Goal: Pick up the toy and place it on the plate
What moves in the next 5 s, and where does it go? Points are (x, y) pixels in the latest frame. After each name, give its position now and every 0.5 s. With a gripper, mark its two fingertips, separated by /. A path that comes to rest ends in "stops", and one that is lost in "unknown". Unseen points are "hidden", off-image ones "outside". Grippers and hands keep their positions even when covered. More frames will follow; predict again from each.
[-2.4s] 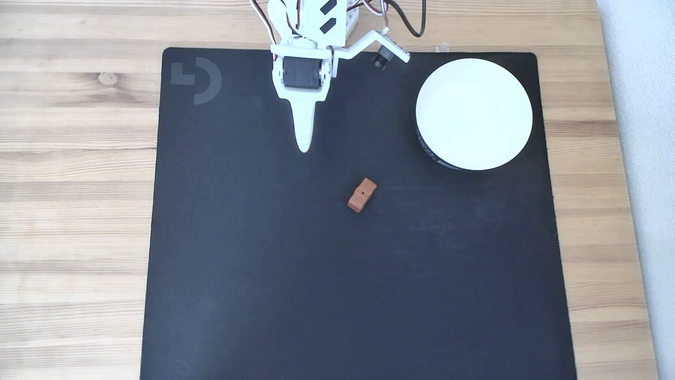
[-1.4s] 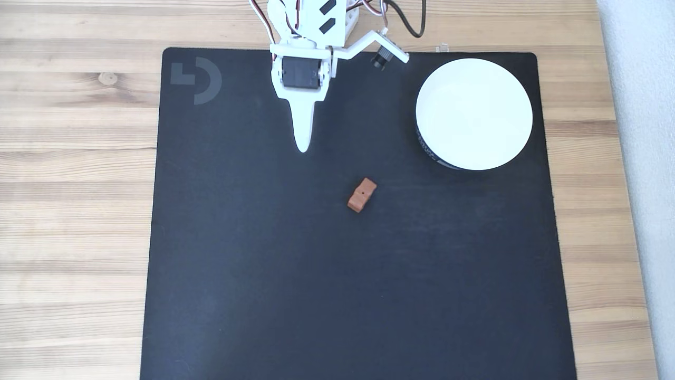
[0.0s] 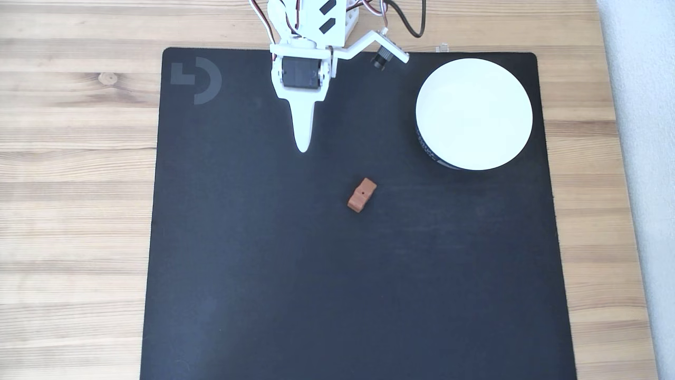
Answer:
gripper: (304, 152)/(304, 152) (304, 152)/(304, 152) (304, 152)/(304, 152) (297, 152)/(297, 152) (302, 138)/(302, 138) (327, 177)/(327, 177) (367, 209)/(367, 209) (373, 198)/(373, 198) (361, 188)/(369, 213) (358, 185)/(367, 216) (355, 174)/(368, 223)

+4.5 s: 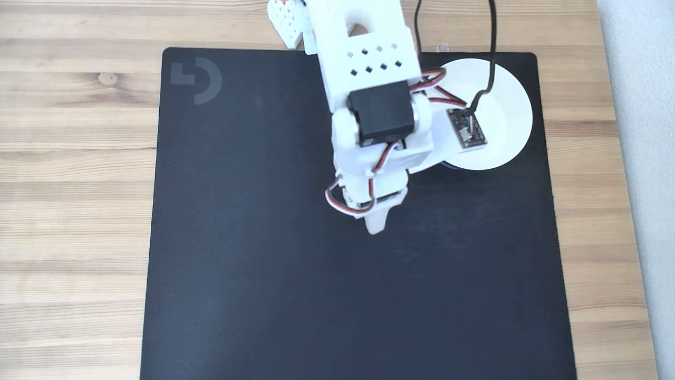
gripper: (358, 185)/(367, 216) (355, 174)/(368, 223) (356, 175)/(391, 211) (350, 172)/(391, 202) (344, 173)/(384, 203) (343, 175)/(379, 203) (342, 180)/(376, 207) (345, 189)/(366, 205) (345, 189)/(350, 193) (349, 200)/(354, 205) (403, 215)/(408, 221)

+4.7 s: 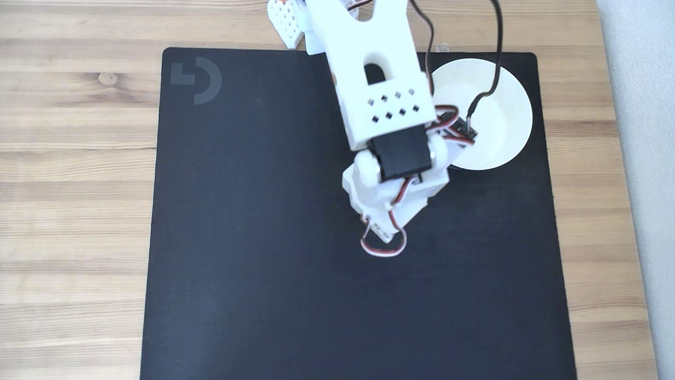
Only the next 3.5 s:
small brown toy block: hidden hidden hidden (468, 110) (476, 122) (484, 135) (488, 142) (488, 142)
gripper: (370, 213)/(375, 218) (429, 203)/(434, 208) (461, 130)/(464, 133) (461, 111)/(465, 114) (460, 111)/(477, 122) (426, 143)/(427, 143) (312, 165)/(312, 165) (304, 152)/(304, 152)

